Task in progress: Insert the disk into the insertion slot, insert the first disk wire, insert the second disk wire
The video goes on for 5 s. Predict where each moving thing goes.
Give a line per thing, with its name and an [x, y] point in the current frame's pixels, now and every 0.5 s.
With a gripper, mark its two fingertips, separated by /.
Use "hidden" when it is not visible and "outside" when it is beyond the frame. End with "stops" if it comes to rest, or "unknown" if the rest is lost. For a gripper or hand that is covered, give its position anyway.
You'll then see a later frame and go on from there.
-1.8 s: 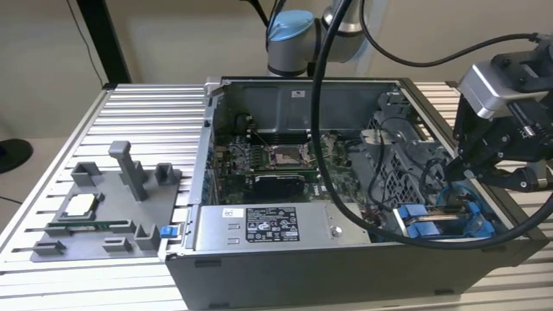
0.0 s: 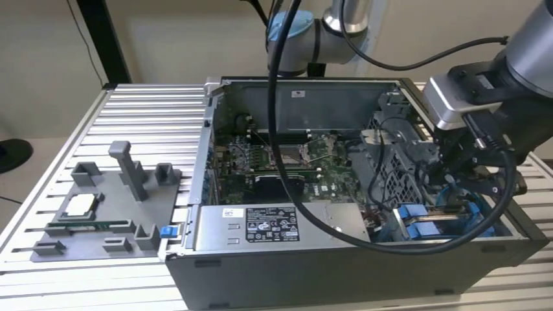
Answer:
gripper: [436, 177]/[436, 177] [438, 178]/[438, 178] [438, 179]/[438, 179] [439, 182]/[439, 182] [437, 186]/[437, 186] [436, 191]/[436, 191] [436, 193]/[436, 193] [436, 193]/[436, 193] [437, 195]/[437, 195] stops

